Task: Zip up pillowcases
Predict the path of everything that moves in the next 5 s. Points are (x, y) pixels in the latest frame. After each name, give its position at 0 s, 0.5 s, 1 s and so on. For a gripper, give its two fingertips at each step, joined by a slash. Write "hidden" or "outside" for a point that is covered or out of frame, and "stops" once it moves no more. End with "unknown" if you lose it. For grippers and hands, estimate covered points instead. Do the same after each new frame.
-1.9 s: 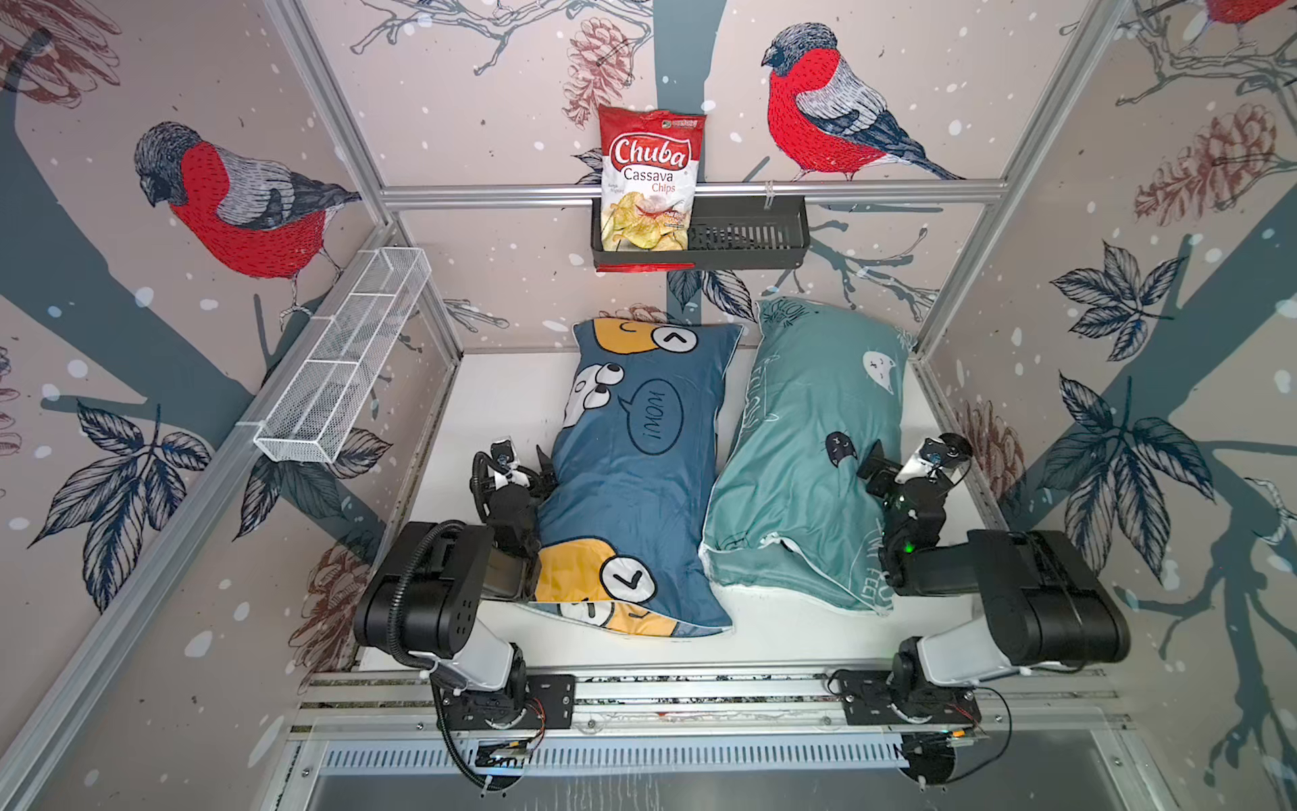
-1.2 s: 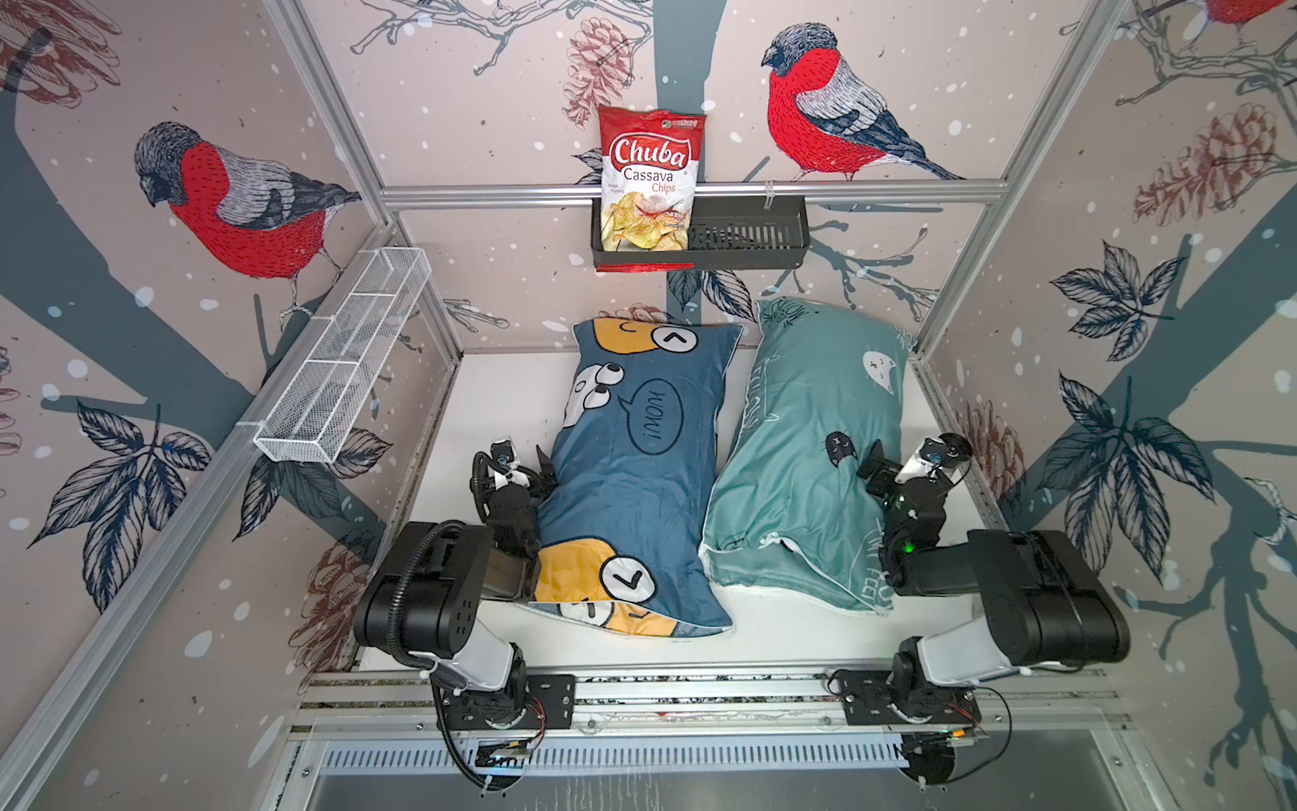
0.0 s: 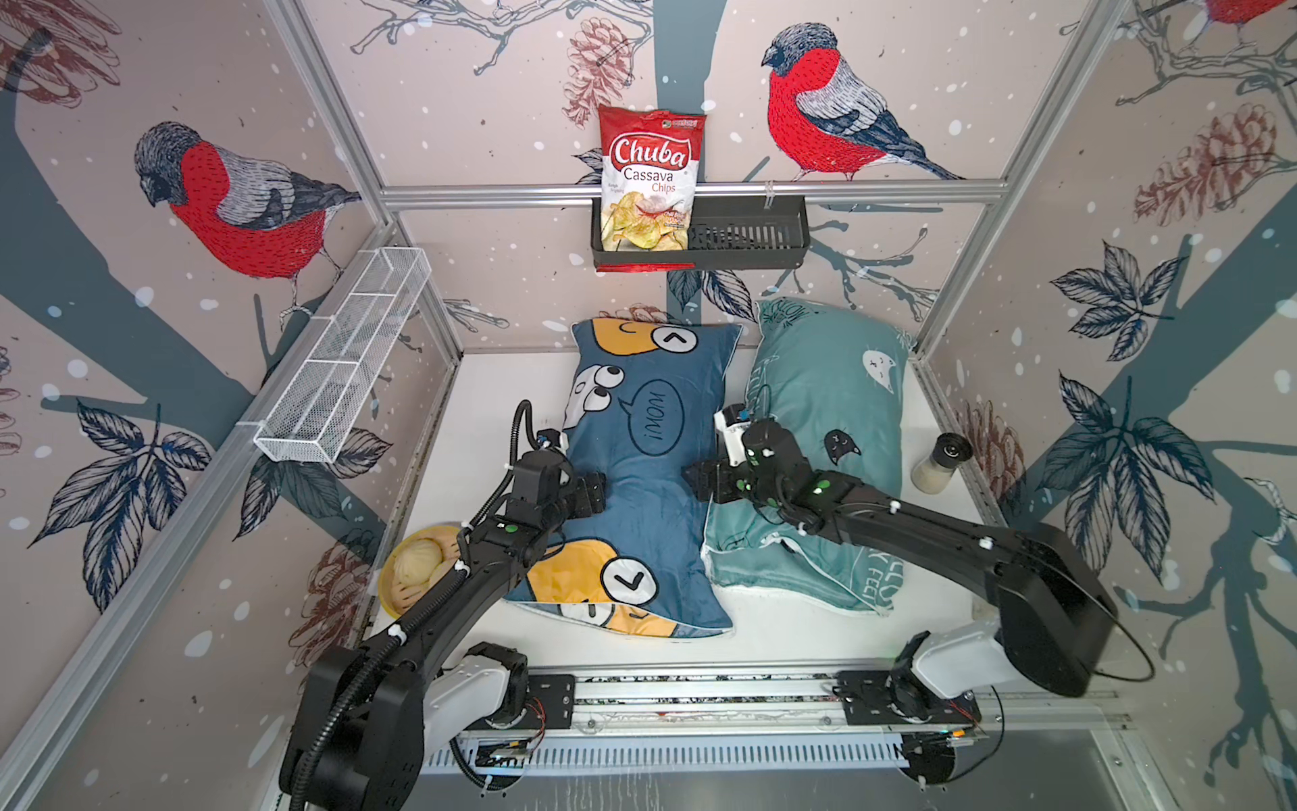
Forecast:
blue cartoon pillow: (630, 481) (651, 478) (683, 466) (703, 457) (712, 449) stops
teal cat pillow: (813, 458) (825, 458) (846, 456) (858, 452) (863, 448) stops
robot's left gripper: (567, 484)/(605, 480) (603, 489)/(633, 484) (646, 484)/(672, 478) (659, 467)/(685, 461) (618, 486)/(658, 485) (612, 544)/(632, 536) (631, 555)/(644, 545) (642, 537)/(642, 537) (642, 524)/(643, 524) (638, 528)/(646, 520) (632, 534)/(652, 518)
robot's right gripper: (682, 470)/(719, 463) (699, 459)/(728, 459) (732, 421)/(768, 420) (692, 530)/(711, 524) (727, 486)/(742, 487) (730, 486)/(744, 488) (730, 486)/(743, 487) (728, 483)/(748, 485) (698, 508)/(712, 505) (657, 511)/(666, 509) (688, 483)/(695, 483)

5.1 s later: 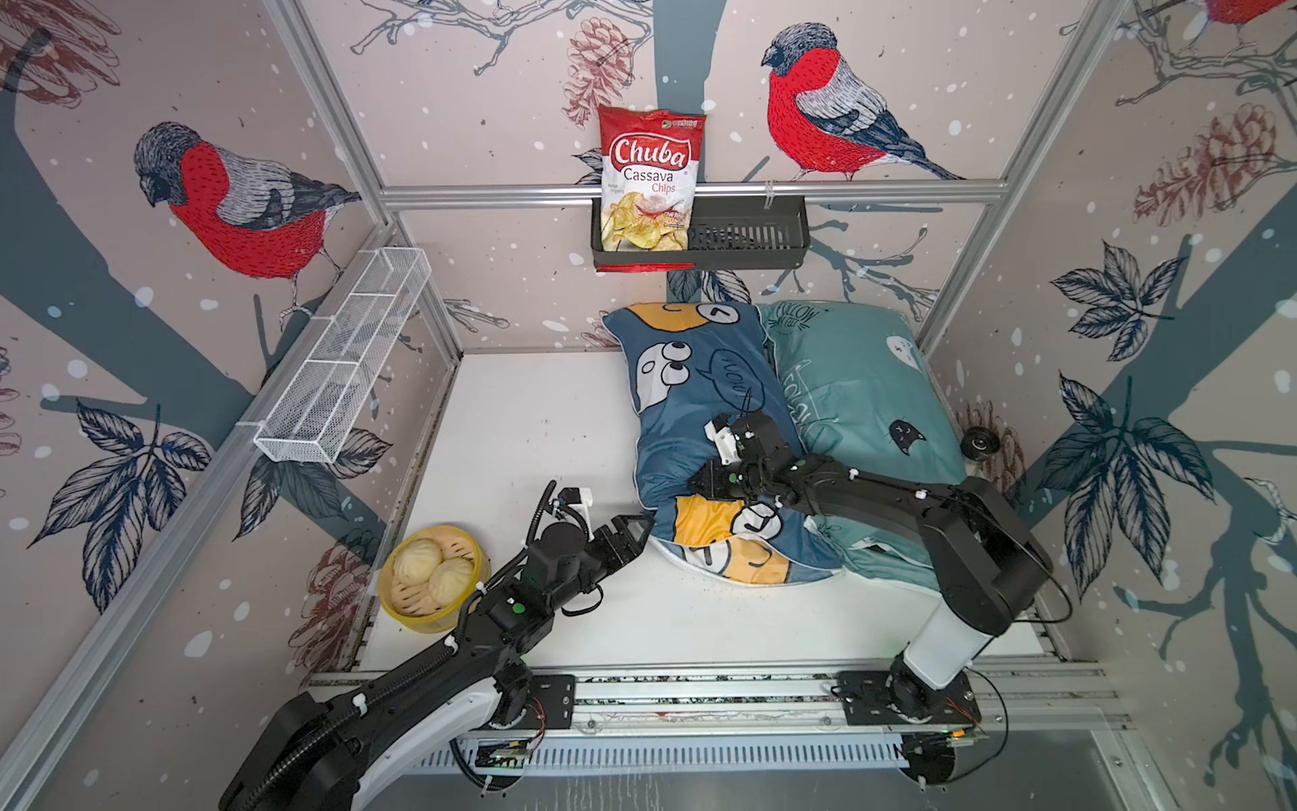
robot's left gripper: (630, 535)/(652, 519) (635, 534)/(652, 525) (643, 517)/(664, 508) (655, 509)/(659, 507) (662, 500)/(663, 499) (658, 502)/(659, 502) stops
robot's right gripper: (688, 483)/(695, 483) (690, 482)/(697, 482) (692, 483)/(698, 484) (698, 481)/(703, 481) (708, 474)/(729, 473) (680, 519)/(686, 518) (664, 514)/(672, 515) (660, 519)/(666, 520) (660, 521)/(663, 521) (662, 522)/(663, 522) (661, 536)/(662, 536)

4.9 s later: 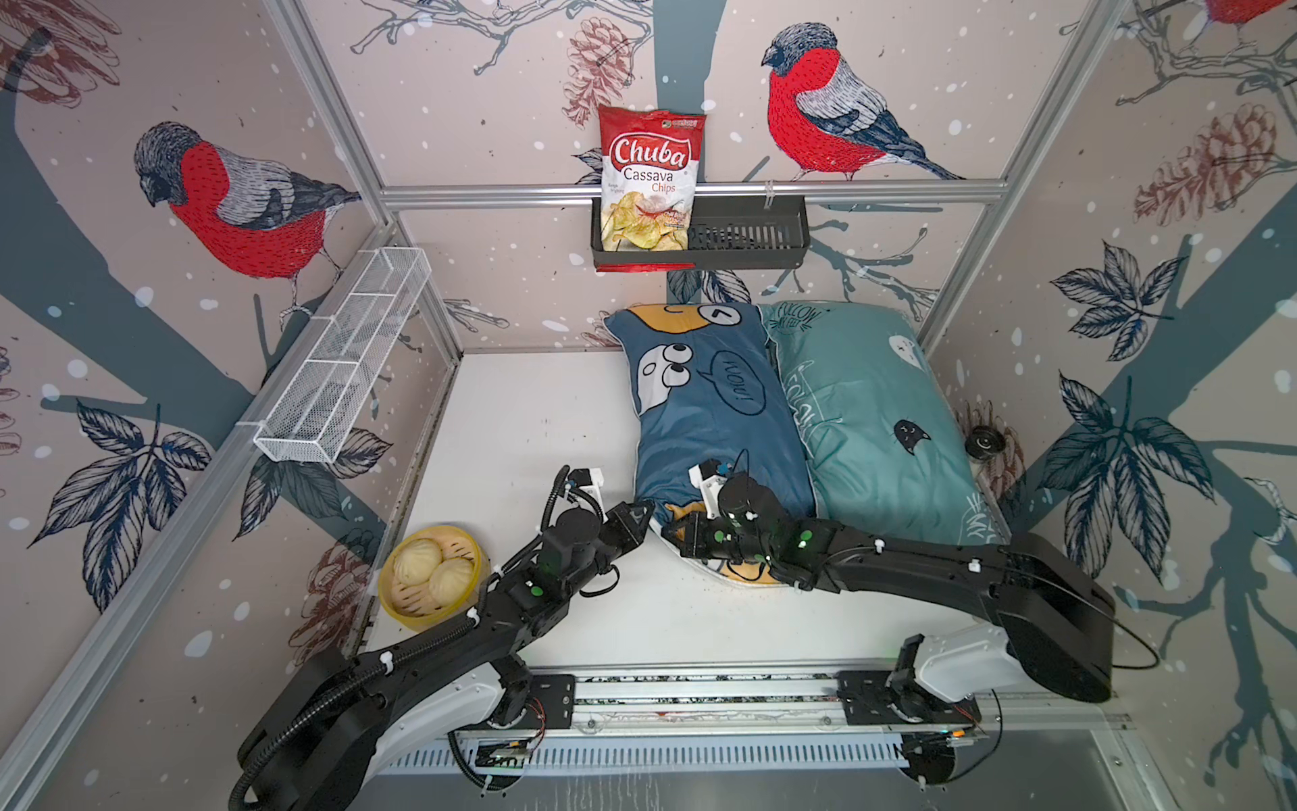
blue cartoon pillow: (717, 442) (713, 442) (711, 442) (708, 441) (705, 440) (700, 439) (693, 438) stops
robot's left gripper: (651, 504)/(651, 503) (640, 501)/(641, 500) (634, 498)/(635, 497) (621, 492)/(622, 491) (615, 489)/(616, 488) (602, 487)/(603, 486) (582, 484)/(583, 484) (577, 487)/(578, 486) (540, 453)/(584, 436) (592, 448)/(634, 441) (630, 449)/(632, 448)
robot's right gripper: (661, 533)/(662, 533) (669, 549)/(670, 549) (683, 559)/(684, 559) (701, 570)/(702, 570) (719, 578)/(720, 578) (741, 584)/(742, 584) (764, 591)/(765, 592) (779, 590)/(780, 591) (749, 548)/(791, 556) (841, 458)/(884, 479) (874, 464)/(913, 486)

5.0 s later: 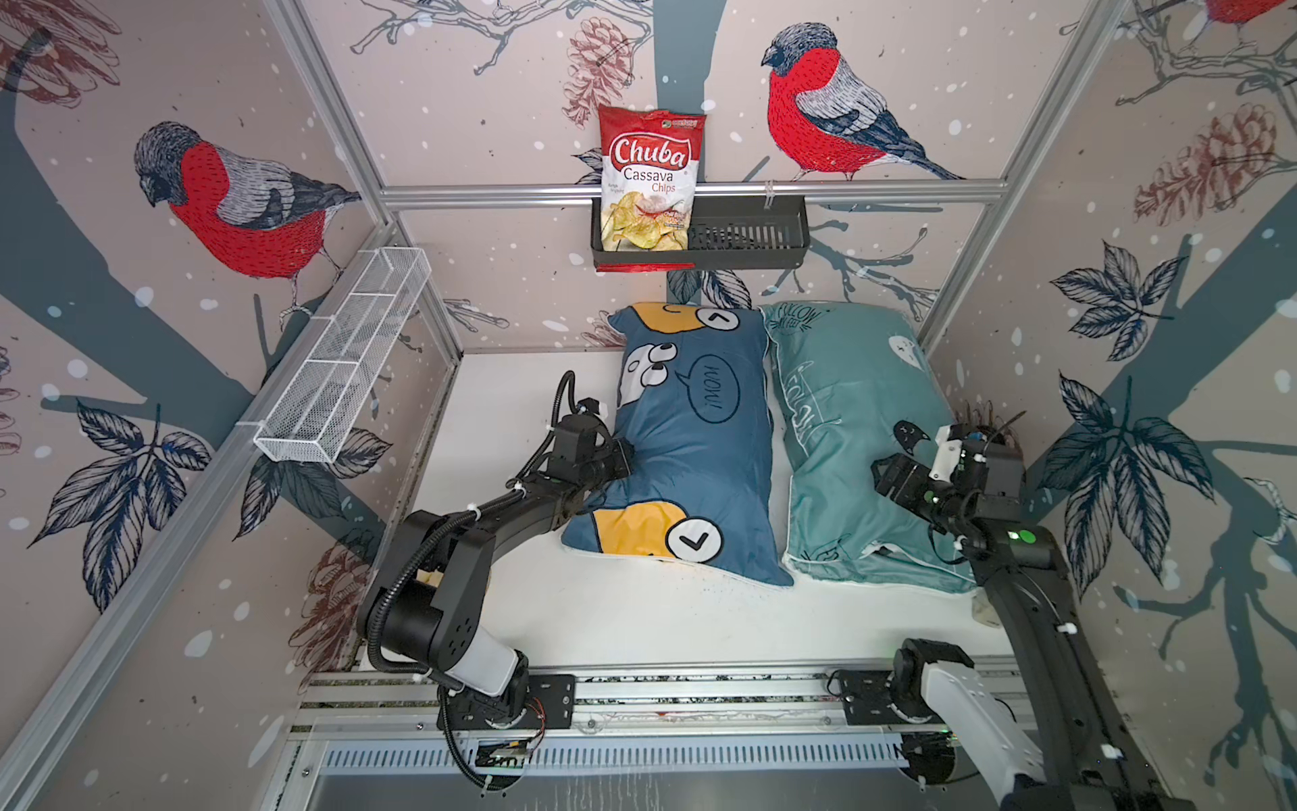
blue cartoon pillow: (687, 442) (637, 449) (607, 451) (604, 450) (604, 450) (604, 450) (596, 449) (585, 448) stops
teal cat pillow: (869, 446) (868, 446) (867, 446) (867, 446) (869, 446) (839, 452) (792, 458) (774, 457) (768, 456) (773, 454) (780, 449)
robot's left gripper: (630, 449)/(632, 448) (555, 458)/(556, 457) (520, 447)/(554, 427) (695, 422)/(740, 419) (797, 445)/(834, 442) (791, 440)/(792, 440) (709, 422)/(710, 422) (661, 413)/(690, 400) (718, 427)/(748, 428) (748, 448)/(772, 448) (759, 442)/(779, 439)
robot's right gripper: (874, 464)/(913, 486) (873, 463)/(912, 485) (871, 462)/(908, 484) (869, 463)/(905, 486) (877, 468)/(915, 491) (878, 476)/(917, 499) (862, 488)/(900, 510) (812, 521)/(846, 538) (793, 534)/(825, 551) (770, 563)/(798, 575) (771, 574)/(790, 586)

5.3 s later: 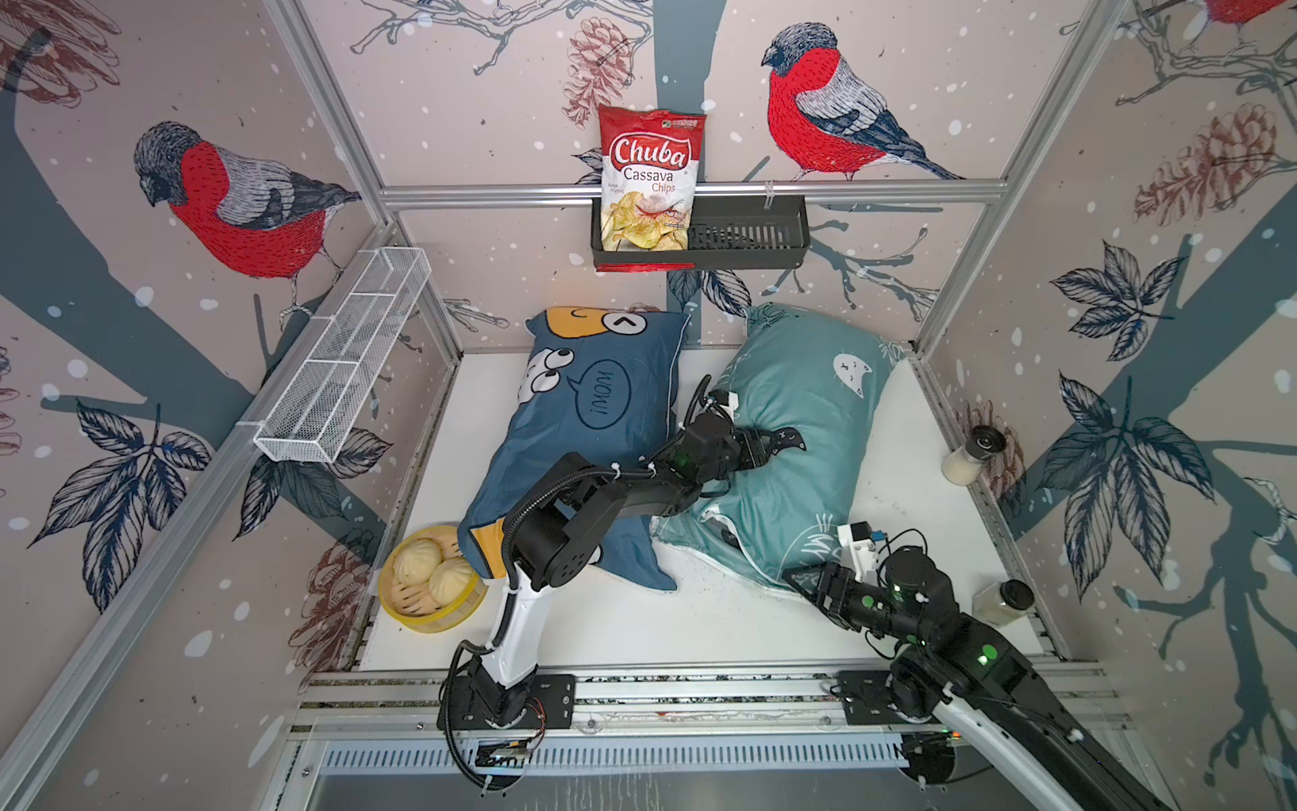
robot's left gripper: (758, 441)/(777, 438) (750, 440)/(768, 436) (740, 428)/(774, 422) (747, 420)/(764, 417) (720, 431)/(721, 431) (722, 430)/(744, 418) (722, 427)/(751, 423) (772, 511)/(787, 511) (801, 540)/(814, 538) (751, 417)/(782, 415) (731, 389)/(765, 389)
robot's right gripper: (783, 575)/(798, 588) (804, 574)/(815, 585) (811, 580)/(812, 581) (819, 577)/(820, 578) (837, 556)/(838, 557) (858, 512)/(860, 513) (835, 519)/(836, 520) (818, 537)/(819, 538) (815, 533)/(816, 534) (844, 530)/(846, 531) (852, 535)/(853, 536)

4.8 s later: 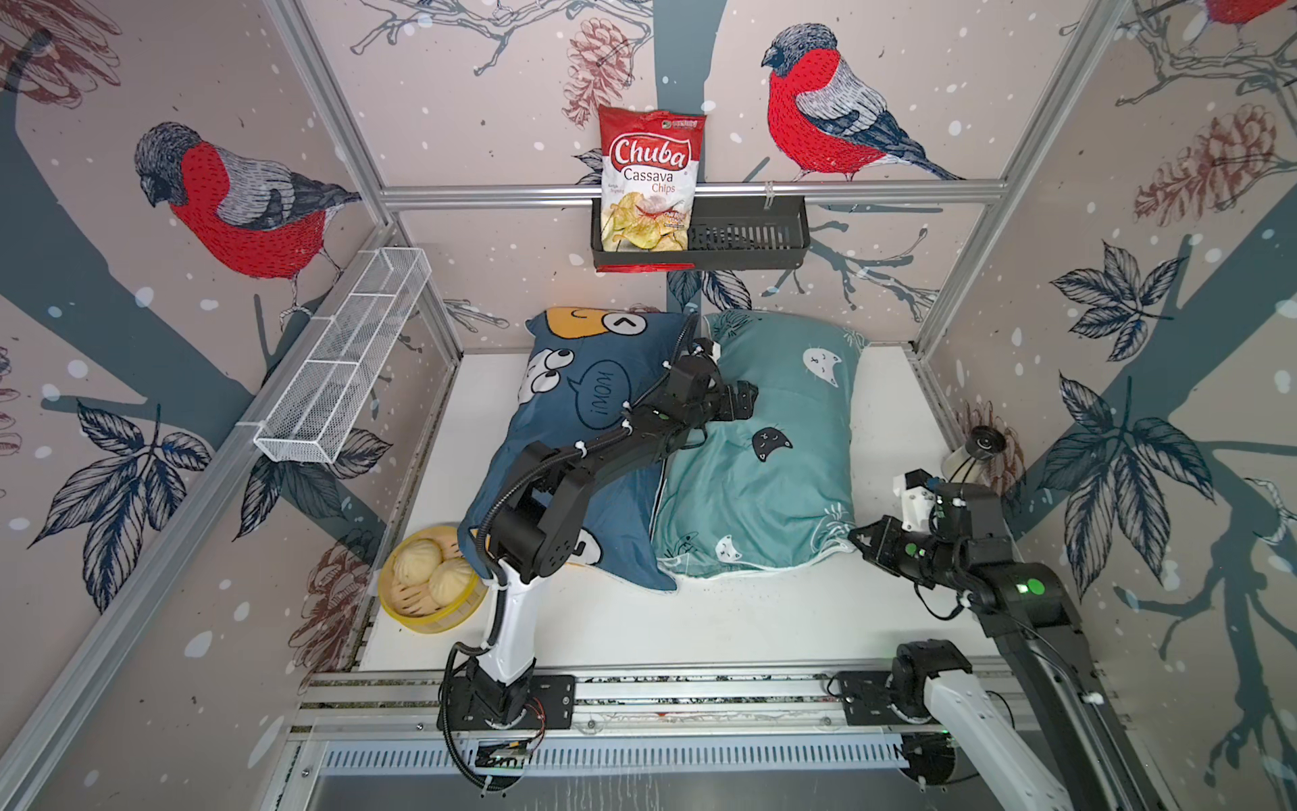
robot's left gripper: (717, 390)/(758, 390) (735, 407)/(737, 407) (698, 393)/(725, 386) (777, 478)/(800, 479) (788, 475)/(811, 472) (771, 449)/(801, 449) (810, 508)/(830, 509) (828, 527)/(843, 526) stops
robot's right gripper: (849, 534)/(851, 535) (866, 526)/(867, 527) (873, 507)/(875, 508) (871, 513)/(873, 514) (863, 521)/(865, 522) (861, 527)/(863, 527) (854, 527)/(856, 528) (840, 526)/(842, 527) stops

